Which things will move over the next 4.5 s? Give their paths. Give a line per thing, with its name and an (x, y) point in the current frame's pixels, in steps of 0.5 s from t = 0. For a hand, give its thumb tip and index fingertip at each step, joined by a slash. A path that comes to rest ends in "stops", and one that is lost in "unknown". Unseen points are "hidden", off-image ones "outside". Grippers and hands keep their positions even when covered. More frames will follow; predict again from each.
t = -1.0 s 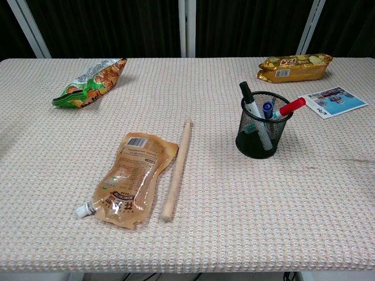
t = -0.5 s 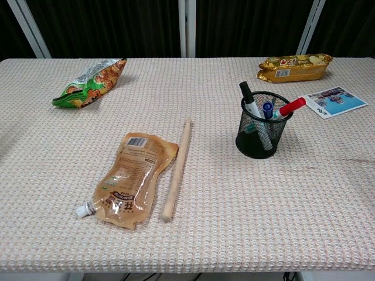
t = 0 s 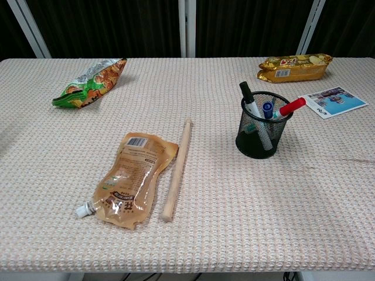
blue-capped white marker: (268, 119) (268, 119) (268, 119) (268, 119) (269, 118) (274, 101) (309, 65) (347, 63) (339, 108) (332, 153)
red-capped marker with teal barrel: (275, 115) (275, 115) (275, 115) (275, 115) (276, 113) (273, 108) (271, 108) (275, 114) stops
silver and black robot hand: outside (288, 117)/(256, 64) (272, 122)/(248, 88) (272, 118)/(258, 100) (273, 117)/(265, 102) (283, 98)/(275, 83) (296, 72)/(289, 56) outside outside outside

